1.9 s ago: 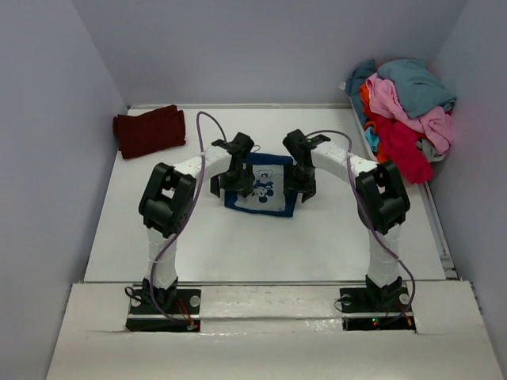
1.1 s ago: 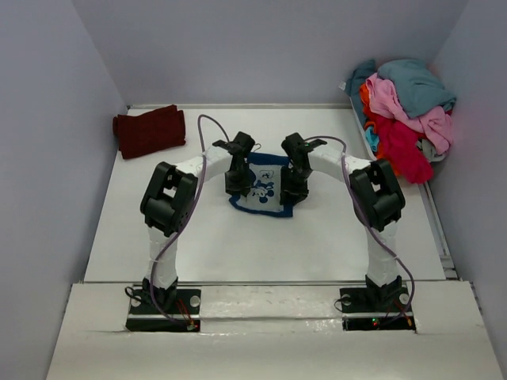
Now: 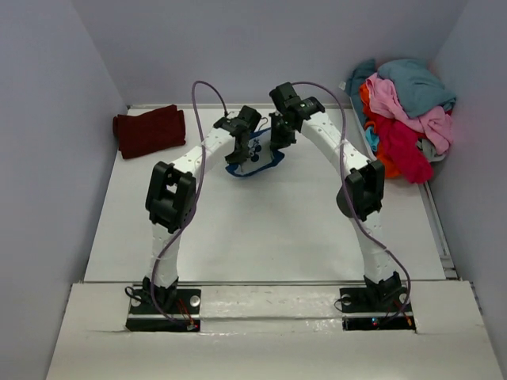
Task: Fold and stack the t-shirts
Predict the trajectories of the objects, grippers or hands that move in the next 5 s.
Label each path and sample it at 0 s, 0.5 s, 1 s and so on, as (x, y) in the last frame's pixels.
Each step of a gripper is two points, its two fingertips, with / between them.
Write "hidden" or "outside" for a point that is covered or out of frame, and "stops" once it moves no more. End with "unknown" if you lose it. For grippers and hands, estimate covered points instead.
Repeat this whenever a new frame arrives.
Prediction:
folded blue Mickey Mouse t-shirt: (257, 153) (241, 147) (229, 153) (218, 161) (214, 167) stops
robot's left gripper: (234, 162)/(236, 162) (215, 146)/(217, 145) (196, 153)/(198, 152) (193, 173)/(195, 172) (181, 185)/(198, 177) (171, 175)/(192, 165) (177, 170)/(198, 162) (179, 170)/(197, 163) (184, 171)/(195, 165) (191, 167)/(191, 167) (187, 162)/(187, 161)
robot's right gripper: (273, 148)/(275, 148) (265, 145)/(267, 145) (247, 153)/(249, 153) (243, 169)/(245, 169) (241, 184)/(250, 183) (240, 170)/(256, 168) (240, 170)/(257, 168) (240, 167)/(256, 167) (236, 166)/(247, 167) (241, 167)/(242, 167) (240, 158)/(241, 158)

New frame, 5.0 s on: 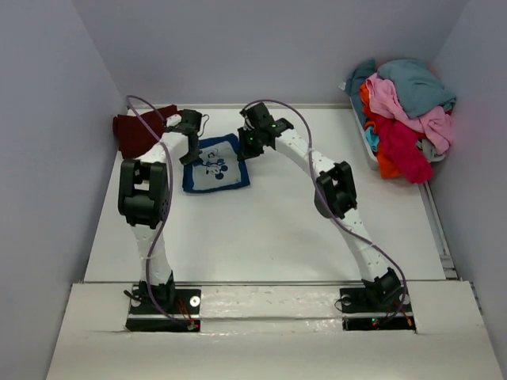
folded blue Mickey Mouse t-shirt: (215, 165) (204, 142) (192, 142) (185, 148) (178, 153) (167, 144) (155, 134) (145, 127) (142, 127) (142, 123) (139, 113)
robot's left gripper: (187, 162)/(187, 161) (173, 130)/(174, 130) (161, 130)/(162, 130) (145, 131)/(145, 131) (148, 142)/(149, 142) (137, 121)/(138, 121) (137, 105)/(137, 105) (129, 98)/(129, 97) (124, 108)/(125, 107) (129, 96)/(130, 96) (118, 74)/(118, 73)
robot's right gripper: (240, 158)/(241, 158) (231, 136)/(232, 136) (221, 132)/(222, 132) (208, 133)/(209, 133) (210, 150)/(212, 150) (224, 174)/(237, 173) (227, 196)/(241, 193) (237, 212)/(251, 207) (236, 214)/(249, 208) (233, 218)/(247, 212) (231, 223)/(245, 216)

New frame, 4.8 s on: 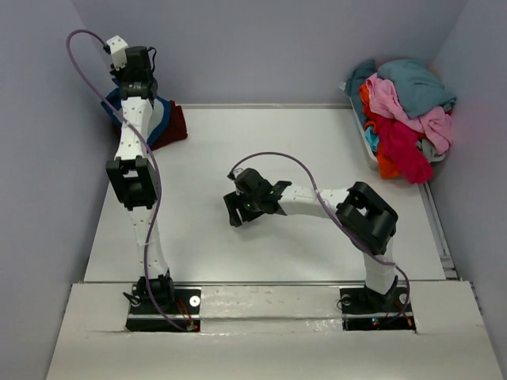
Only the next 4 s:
folded blue Mickey Mouse t-shirt: (138, 116) (140, 108) (142, 100) (143, 109) (143, 120) (140, 125) stops
robot's left gripper: (124, 84)/(124, 84) (114, 66)/(115, 66) (130, 72)/(131, 72) (146, 73)/(146, 73) (119, 106)/(125, 101) (116, 115)/(135, 102) (126, 89)/(149, 76) (189, 109)/(214, 104) (201, 126)/(228, 123)
robot's right gripper: (231, 223)/(245, 216) (231, 224)/(245, 217) (230, 225)/(244, 218) (228, 227)/(242, 220) (223, 226)/(237, 219) (222, 225)/(237, 217) (237, 184)/(257, 176) (275, 145)/(302, 143) (300, 161)/(326, 161)

